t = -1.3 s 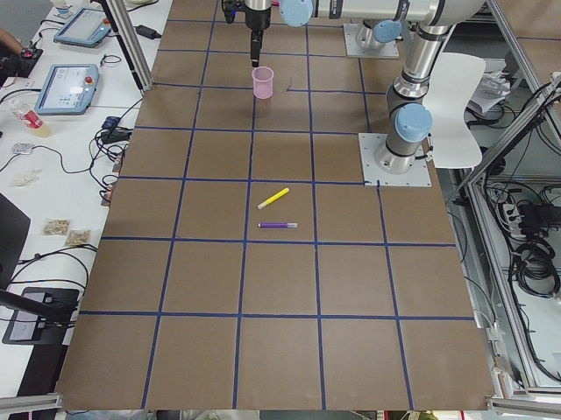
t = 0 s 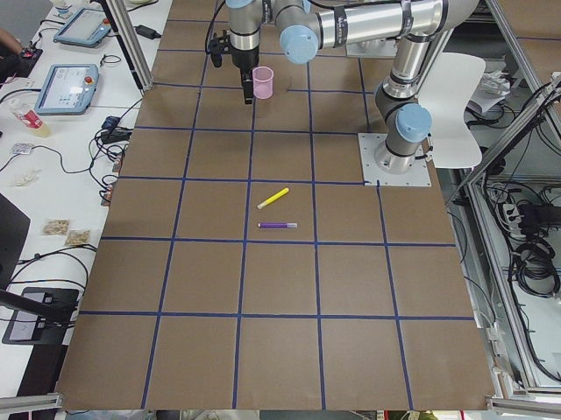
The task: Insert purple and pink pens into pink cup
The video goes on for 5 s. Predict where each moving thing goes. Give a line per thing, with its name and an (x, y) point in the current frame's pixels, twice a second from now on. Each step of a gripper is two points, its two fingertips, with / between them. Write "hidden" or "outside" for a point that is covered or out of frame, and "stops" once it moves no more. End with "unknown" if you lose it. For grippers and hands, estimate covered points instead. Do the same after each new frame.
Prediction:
purple pen: (278, 225) (278, 225) (278, 225) (278, 225) (278, 225) (278, 225) (275, 223) (264, 211) (256, 188) (251, 151) (249, 123)
pink pen: hidden (275, 3) (275, 3) (275, 3) (275, 3) hidden hidden hidden (252, 38) (254, 61) (258, 70)
left gripper: (249, 104)/(249, 98) (240, 154)/(240, 147) (245, 189)/(246, 182) (252, 222)/(253, 215) (257, 233)/(258, 226) (260, 232)/(261, 225) (257, 230)/(258, 224) (245, 216)/(246, 210) (237, 191)/(238, 186) (233, 155)/(234, 149) (233, 126)/(234, 121)
right gripper: outside outside outside (267, 5)/(267, 1) outside outside outside outside (246, 35)/(246, 30) (248, 54)/(248, 49) (252, 59)/(252, 54)

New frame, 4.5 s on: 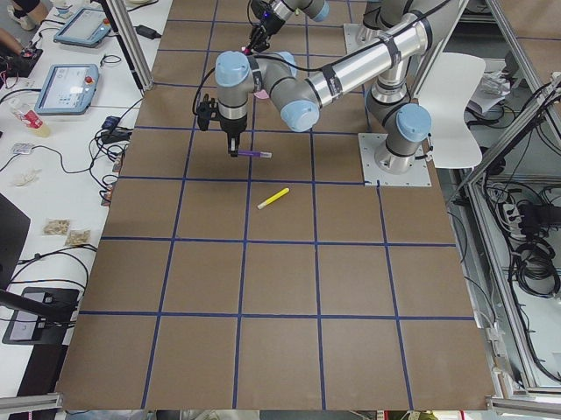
purple pen: (251, 153) (250, 125) (248, 97) (247, 81) (247, 67) (246, 53) (248, 54) (251, 60) (254, 67) (257, 72) (260, 78)
pink pen: (253, 60) (257, 69) (261, 78) stops
left gripper: (233, 157)/(234, 151) (233, 128)/(234, 123) (233, 99)/(234, 94) (232, 81)/(233, 76) (233, 65)/(233, 60) (234, 49)/(234, 44) (236, 47)/(236, 43) (240, 52)/(240, 48) (243, 57)/(243, 53) stops
right gripper: (248, 53)/(248, 49) (252, 58)/(252, 54) (255, 64)/(255, 58) (253, 62)/(253, 57) outside outside outside outside outside outside outside

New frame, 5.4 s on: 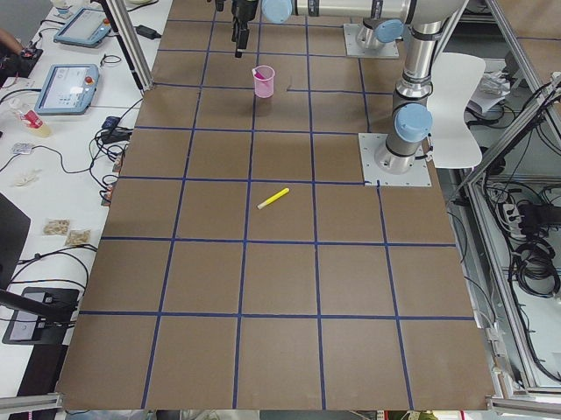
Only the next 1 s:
left gripper: (238, 58)/(239, 52) (251, 62)/(252, 56) (260, 66)/(260, 60)

